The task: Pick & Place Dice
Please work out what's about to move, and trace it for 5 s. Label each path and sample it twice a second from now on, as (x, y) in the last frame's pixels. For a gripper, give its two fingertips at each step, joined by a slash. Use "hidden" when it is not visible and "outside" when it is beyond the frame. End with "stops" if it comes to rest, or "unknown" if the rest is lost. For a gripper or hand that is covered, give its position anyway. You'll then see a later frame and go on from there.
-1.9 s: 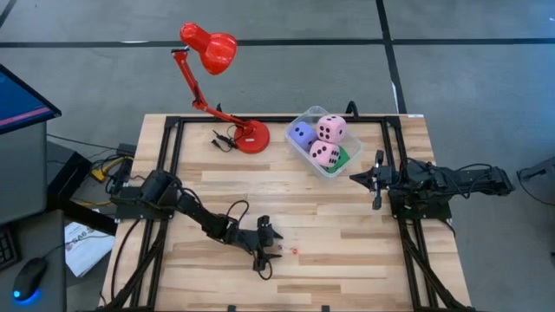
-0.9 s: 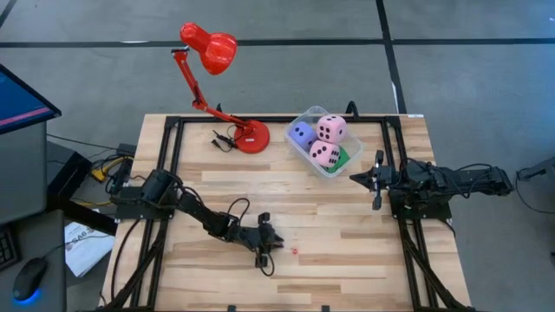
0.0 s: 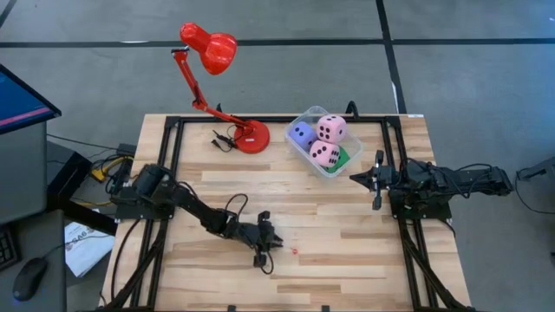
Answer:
small purple die: (281, 244) (289, 196) (299, 156) (308, 147) (309, 141) hidden hidden hidden hidden hidden hidden
left gripper: (284, 241)/(283, 246) (290, 193)/(290, 199) (299, 153)/(301, 158) (308, 143)/(311, 149) (309, 137)/(312, 145) (308, 138)/(314, 150) (308, 155)/(310, 163) (298, 201)/(297, 207) (269, 214)/(269, 216) (248, 212)/(248, 214) (235, 211)/(235, 212)

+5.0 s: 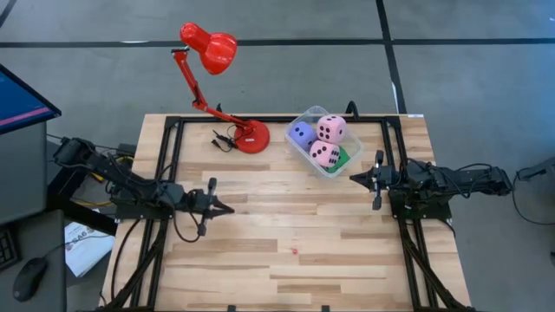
right gripper: (349, 177)/(349, 179) (349, 178)/(349, 179) (338, 185)/(338, 187) (330, 192)/(330, 193) (321, 198)/(321, 199) (314, 201)/(314, 203) (301, 202)/(301, 204) (295, 207)/(295, 209) (293, 215)/(293, 217) (291, 223)/(291, 224) (290, 224)/(290, 225)

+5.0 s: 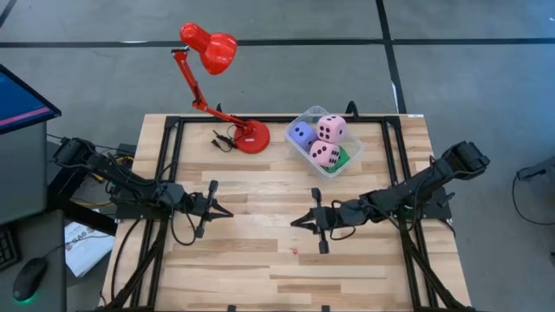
right gripper: (290, 224)/(290, 225) (291, 226)/(291, 228) (291, 224)/(291, 226) (295, 233)/(295, 235) (294, 240)/(294, 241) (291, 245)/(291, 247) (292, 244)/(292, 250) (293, 240)/(292, 253) (293, 239)/(292, 254) (293, 242)/(292, 257) (294, 245)/(293, 262)

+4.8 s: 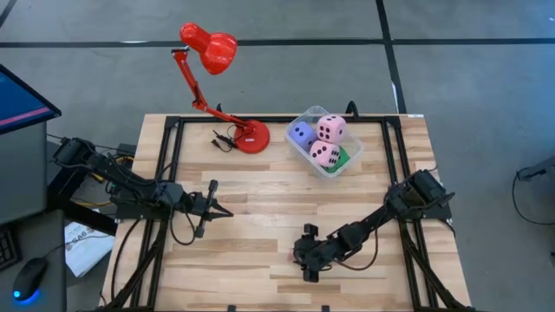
small red die: (293, 253) (291, 261) stops
right gripper: (294, 245)/(293, 262) (294, 245)/(293, 262) (294, 244)/(292, 261) (293, 245)/(292, 261) (290, 249)/(290, 264) (287, 253)/(288, 267) (285, 255)/(287, 269) stops

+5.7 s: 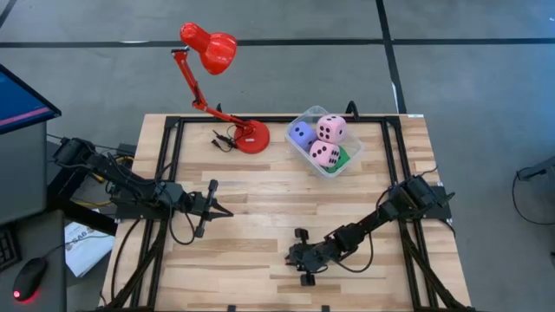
small red die: (288, 261) (296, 232) (304, 204) (333, 157) hidden hidden hidden hidden hidden hidden hidden
right gripper: (285, 258)/(285, 264) (294, 229)/(294, 235) (304, 200)/(302, 206) (334, 153)/(330, 160) (335, 153)/(331, 159) (335, 152)/(331, 158) (335, 151)/(330, 158) (337, 149)/(328, 159) (336, 152)/(327, 163) (332, 159)/(327, 170) (323, 178)/(319, 185)

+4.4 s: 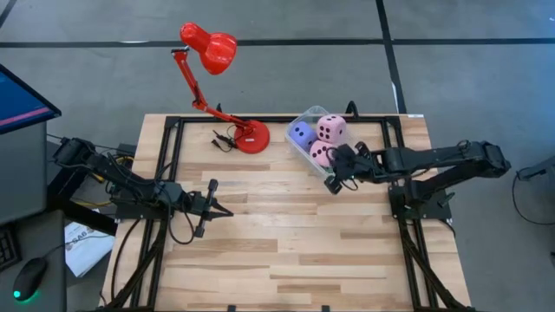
left gripper: (233, 215)/(233, 217) (233, 214)/(233, 216) (232, 211)/(232, 213) (221, 205)/(221, 206) (209, 205)/(208, 207) (203, 213)/(202, 215) (197, 220)/(196, 222) (206, 218)/(205, 219) (205, 222)/(204, 224) stops
right gripper: (335, 155)/(329, 166) (323, 176)/(319, 184) (322, 186)/(320, 190) (323, 194)/(322, 197) (323, 194)/(322, 197) (328, 195)/(327, 197) (333, 195)/(333, 198) (335, 194)/(335, 197) (337, 189)/(337, 191) (337, 192)/(337, 195) (342, 199)/(342, 202)

